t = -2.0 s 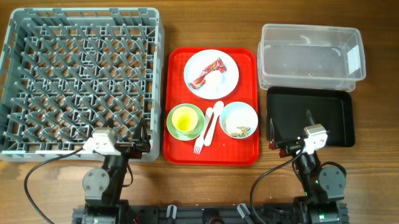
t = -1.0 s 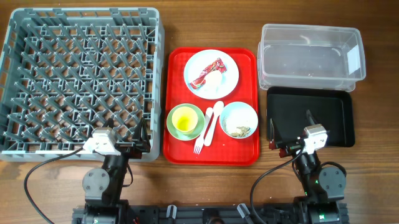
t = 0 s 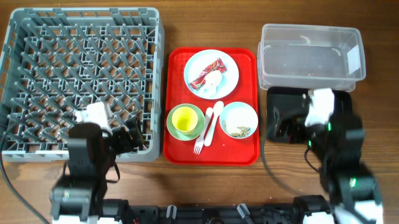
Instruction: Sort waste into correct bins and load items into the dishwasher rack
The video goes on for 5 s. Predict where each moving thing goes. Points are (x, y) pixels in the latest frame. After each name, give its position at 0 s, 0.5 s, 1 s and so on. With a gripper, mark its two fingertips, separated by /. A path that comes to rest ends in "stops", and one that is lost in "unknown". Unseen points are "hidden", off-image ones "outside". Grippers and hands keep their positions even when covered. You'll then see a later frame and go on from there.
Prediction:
crumpled white napkin: (213, 80) (213, 80) hidden hidden (277, 64) (275, 65) (275, 65) hidden (275, 65) hidden (275, 65)
red wrapper: (208, 73) (208, 73) (209, 73) (211, 73) (213, 73) (210, 74) hidden (266, 26) (293, 62) stops
robot's right gripper: (275, 107)/(308, 103) (231, 62)/(261, 54) (205, 74)/(229, 76) (233, 60)/(234, 60) (277, 33)/(302, 43) (205, 69)/(229, 71) (214, 83)/(218, 83) (270, 45)/(270, 45) (294, 42)/(308, 52) (247, 104)/(267, 101) (215, 126)/(226, 123)

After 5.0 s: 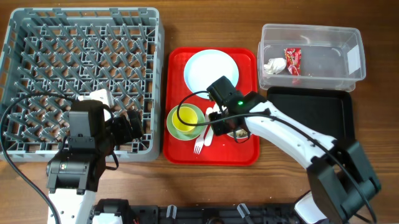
light blue bowl: (239, 120) (245, 114) (256, 108) (272, 100) (288, 93) (275, 87) (244, 82) (213, 78) (204, 76) stops
rice and food scraps: (238, 124) (245, 120) (257, 117) (272, 117) (288, 117) (294, 116) stops
yellow cup: (185, 119) (185, 119) (185, 119) (185, 119) (185, 119) (185, 119) (185, 119) (185, 119) (185, 119) (187, 115) (200, 93)
robot's left gripper: (106, 123)/(138, 115) (106, 123)/(138, 115) (106, 123)/(138, 115) (106, 123)/(138, 115) (106, 123)/(138, 115) (106, 123)/(138, 115) (105, 121)/(138, 114) (105, 122)/(138, 114) (105, 122)/(138, 114) (105, 122)/(138, 114) (123, 112)/(153, 108)
robot's right gripper: (215, 126)/(226, 123) (225, 126)/(226, 126) (267, 93)/(267, 93) (292, 94)/(292, 94) (295, 85)/(295, 85) (296, 84)/(296, 84) (270, 91)/(270, 91) (201, 77)/(202, 77) (204, 86)/(212, 81) (196, 114)/(201, 114) (237, 71)/(238, 71)

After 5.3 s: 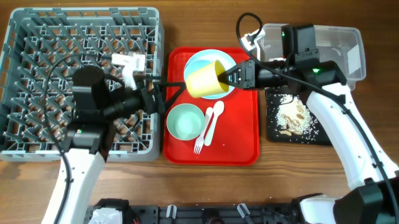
yellow cup: (207, 80) (205, 85) (204, 85) (145, 88) (108, 109) (99, 117) (97, 114) stops
green bowl: (186, 122) (186, 122) (186, 122) (186, 122) (186, 122) (186, 122) (186, 122) (186, 122) (186, 122) (185, 119) (157, 83)
robot's left gripper: (166, 79)/(184, 85) (199, 79)/(207, 97) (204, 85)/(208, 94) (146, 91)/(159, 89) (100, 131)/(114, 122) (86, 124)/(101, 116) (82, 124)/(111, 109) (132, 88)/(163, 84) (196, 119)/(216, 126) (205, 125)/(207, 126) (184, 81)/(184, 81)
robot's right gripper: (219, 79)/(219, 79) (214, 82)/(214, 82) (211, 85)/(211, 85) (247, 81)/(250, 82) (283, 94)/(286, 94) (283, 97)/(286, 98) (283, 99)/(286, 100) (288, 98)/(301, 102) (295, 97)/(313, 105) stops

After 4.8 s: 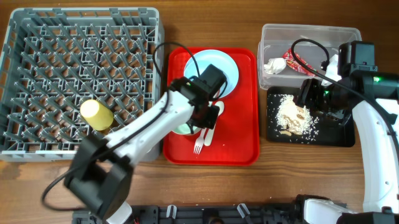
light blue bowl: (203, 76) (203, 76) (203, 76) (203, 76) (203, 76) (203, 76) (203, 75) (188, 68) (144, 51) (125, 51) (116, 58)
yellow cup: (97, 114) (97, 114) (97, 114) (98, 115) (104, 121) stops
green bowl: (185, 116) (131, 54) (118, 55) (99, 69) (98, 80) stops
robot's left gripper: (204, 121)/(204, 121) (138, 48)/(138, 48) (123, 50)/(123, 50) (101, 88)/(105, 80) (98, 70)/(120, 60) (210, 62)/(234, 78) (212, 77)/(222, 83) (212, 58)/(212, 58) (138, 35)/(138, 35) (117, 51)/(119, 45) (90, 49)/(100, 36)
robot's right gripper: (295, 99)/(313, 107) (295, 99)/(313, 107) (295, 99)/(313, 107) (295, 100)/(313, 108) (295, 101)/(313, 108) (304, 102)/(324, 111) stops

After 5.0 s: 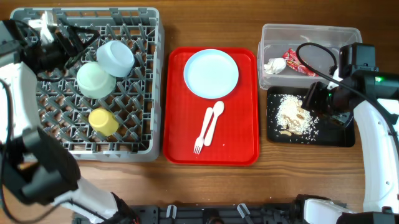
white plastic fork: (203, 131) (203, 131) (203, 131) (202, 131) (202, 131) (201, 131) (201, 131) hidden hidden hidden (150, 100)
robot's left gripper: (88, 48)/(100, 35) (161, 96)/(193, 95) (179, 139)/(205, 145) (180, 138)/(204, 147) (187, 136)/(202, 143) (190, 140)/(201, 144) (196, 144)/(197, 144) (156, 100)/(156, 100) (139, 98)/(150, 98) (209, 105)/(225, 110) (210, 107)/(226, 113)

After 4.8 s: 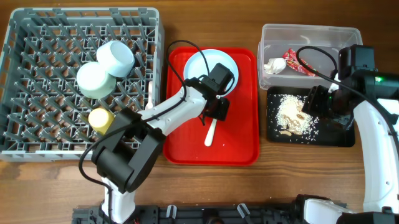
white plastic spoon: (214, 123) (214, 123) (211, 125) (207, 127) (204, 128) (204, 128) (211, 126) (213, 125) (213, 125) (214, 125) (212, 129)
robot's left gripper: (206, 107)/(223, 113) (211, 106)/(225, 112) (215, 111)/(222, 114) (212, 109)/(217, 112) (195, 130)/(210, 136) (194, 142)/(204, 147) (199, 147)/(199, 147) (213, 110)/(227, 113) (204, 108)/(221, 111) (215, 104)/(219, 104) (221, 115)/(222, 115)

